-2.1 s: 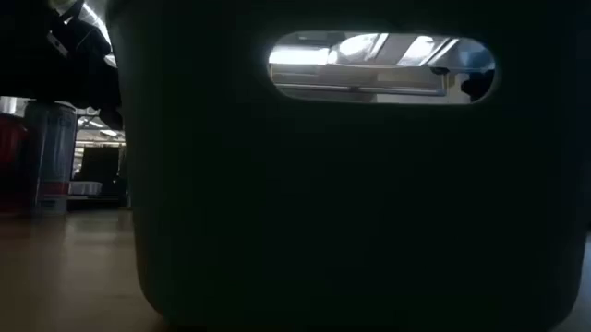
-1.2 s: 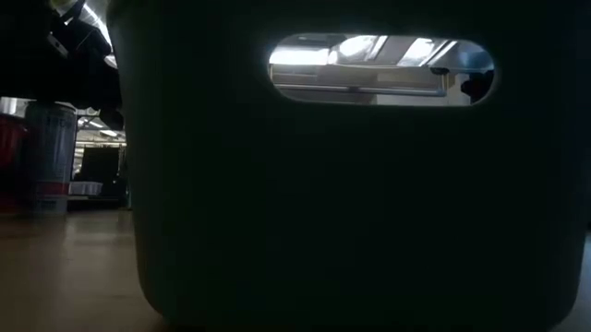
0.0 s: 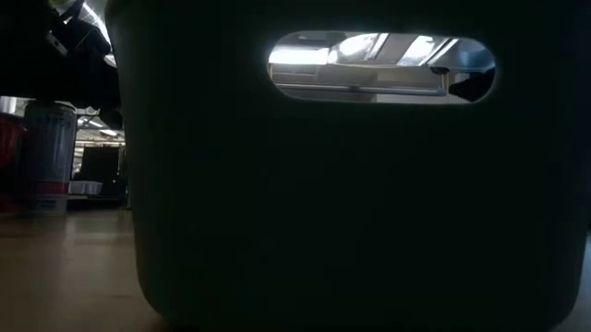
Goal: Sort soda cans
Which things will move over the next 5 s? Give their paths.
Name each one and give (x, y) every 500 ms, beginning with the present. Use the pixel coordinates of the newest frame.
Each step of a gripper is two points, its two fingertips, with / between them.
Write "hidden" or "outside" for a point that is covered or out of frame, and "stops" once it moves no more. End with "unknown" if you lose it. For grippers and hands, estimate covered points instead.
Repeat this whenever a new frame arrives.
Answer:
right gripper: (449, 89)/(452, 92) (430, 65)/(436, 68) (429, 73)/(432, 77) (429, 102)/(438, 104) (424, 139)/(445, 142) (419, 155)/(447, 158) (415, 173)/(445, 175) (413, 179)/(443, 182) (411, 174)/(440, 176) (409, 184)/(437, 187) (409, 189)/(434, 192)

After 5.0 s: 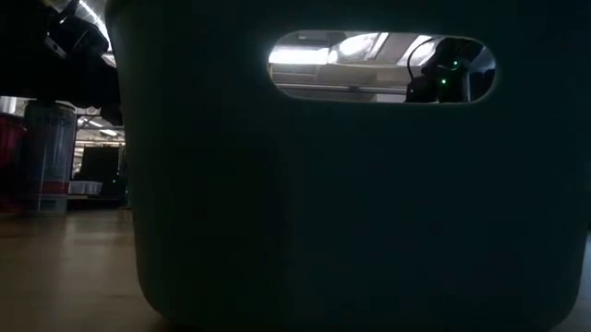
blue and silver slim can: hidden hidden (380, 94) (360, 77) (325, 49) (320, 53) (323, 72) hidden hidden hidden hidden
left gripper: (152, 118)/(148, 127) (161, 104)/(156, 113) outside outside (283, 55)/(273, 66) (297, 70)/(284, 74) (281, 68)/(274, 74) outside outside outside outside
right gripper: (409, 189)/(434, 192) (407, 166)/(430, 170) (386, 114)/(409, 116) (356, 67)/(380, 72) (329, 32)/(352, 42) (315, 31)/(342, 37) (317, 42)/(344, 51) (317, 83)/(345, 90) (318, 124)/(345, 130) (319, 154)/(347, 159) (323, 143)/(353, 149)

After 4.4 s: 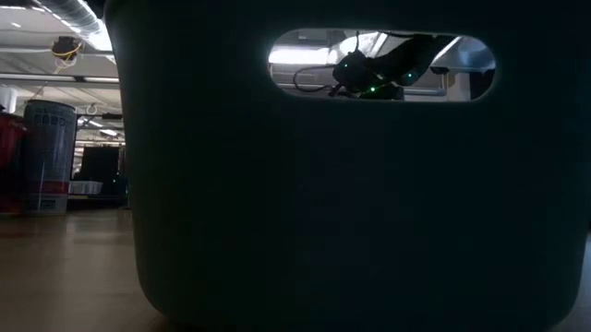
right gripper: (319, 157)/(346, 161) (322, 145)/(352, 151) (326, 134)/(358, 141) (338, 106)/(365, 113) (354, 68)/(372, 75) (362, 55)/(376, 61) (362, 55)/(376, 62) (365, 58)/(379, 64) (368, 61)/(381, 66) (371, 64)/(383, 69) (371, 65)/(383, 69)

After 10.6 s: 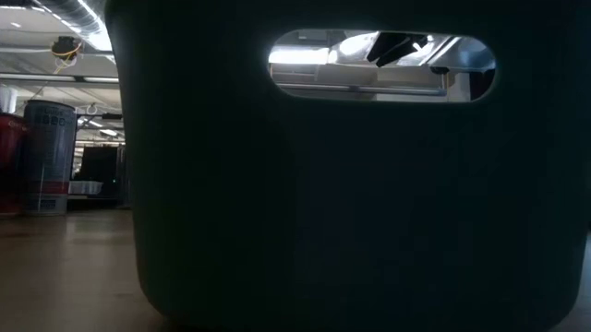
right gripper: (368, 61)/(379, 66) (368, 61)/(379, 67) (373, 65)/(382, 71) (377, 68)/(386, 75) (378, 69)/(387, 76) (378, 69)/(387, 76) (378, 69)/(387, 76) (378, 69)/(387, 76) (378, 69)/(387, 76) (378, 61)/(386, 70) (375, 48)/(382, 56)

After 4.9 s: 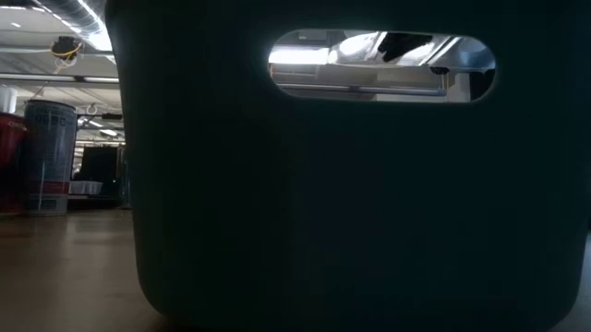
blue and silver slim can: hidden hidden (272, 41) (276, 33) (268, 24) (280, 48) (302, 89) hidden hidden hidden hidden
left gripper: outside outside outside outside outside outside (321, 85)/(290, 88) (316, 124)/(286, 126) outside outside outside
right gripper: (379, 51)/(385, 62) (362, 36)/(369, 32) outside (336, 42)/(341, 46) (336, 42)/(341, 46) outside outside outside outside outside outside

